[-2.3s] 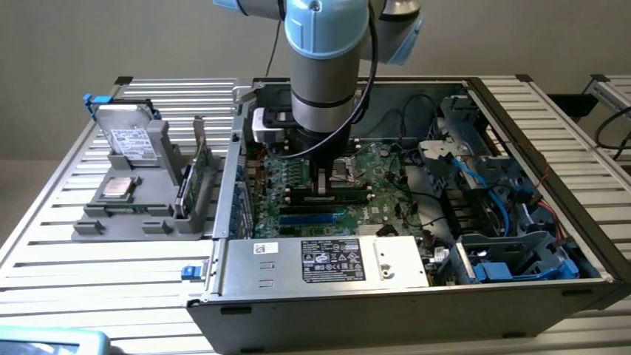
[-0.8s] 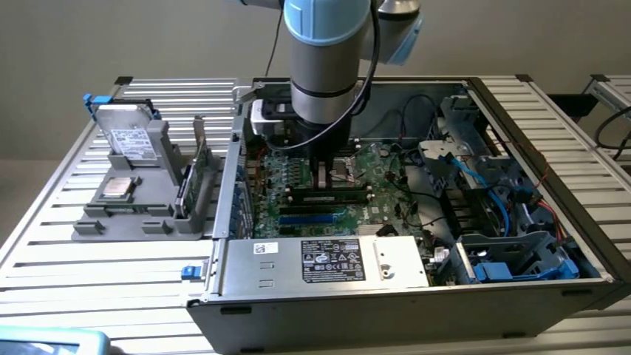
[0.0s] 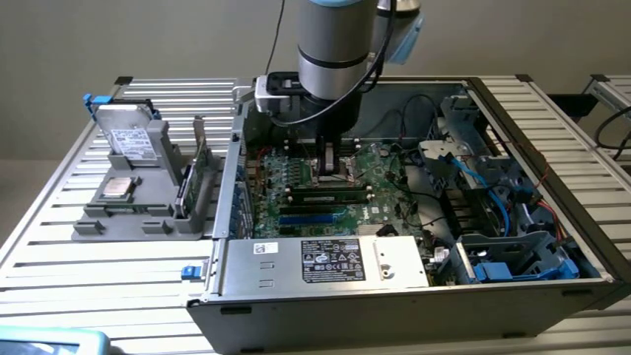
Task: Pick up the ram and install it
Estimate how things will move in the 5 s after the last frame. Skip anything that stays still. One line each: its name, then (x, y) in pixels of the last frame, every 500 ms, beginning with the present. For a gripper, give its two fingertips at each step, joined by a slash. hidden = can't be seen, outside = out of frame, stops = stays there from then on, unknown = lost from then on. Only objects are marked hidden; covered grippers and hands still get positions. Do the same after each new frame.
gripper: (326, 173)/(326, 173) (334, 172)/(334, 172) (335, 172)/(335, 172) (335, 172)/(335, 172) (335, 172)/(335, 172) (335, 172)/(335, 172) (335, 172)/(335, 172) (336, 172)/(336, 172) stops

